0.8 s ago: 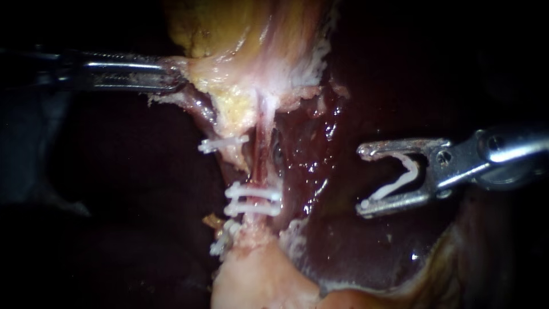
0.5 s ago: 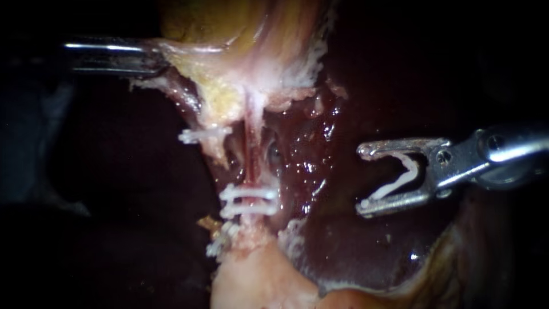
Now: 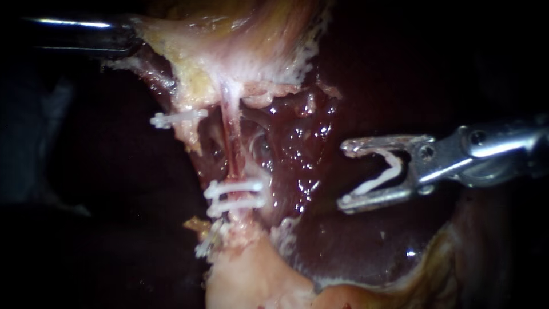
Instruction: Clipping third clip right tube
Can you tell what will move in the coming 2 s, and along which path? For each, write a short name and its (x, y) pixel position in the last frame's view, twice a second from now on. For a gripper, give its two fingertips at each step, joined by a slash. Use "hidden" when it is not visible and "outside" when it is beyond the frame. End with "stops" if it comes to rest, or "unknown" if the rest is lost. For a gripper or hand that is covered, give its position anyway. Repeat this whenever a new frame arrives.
white surgical clip: (377, 174) (302, 153) (265, 145) (236, 138) (239, 136)
right gripper: (342, 147)/(339, 204) (274, 130)/(262, 179) (236, 127)/(224, 169) (200, 124)/(194, 161) (181, 121)/(194, 159)

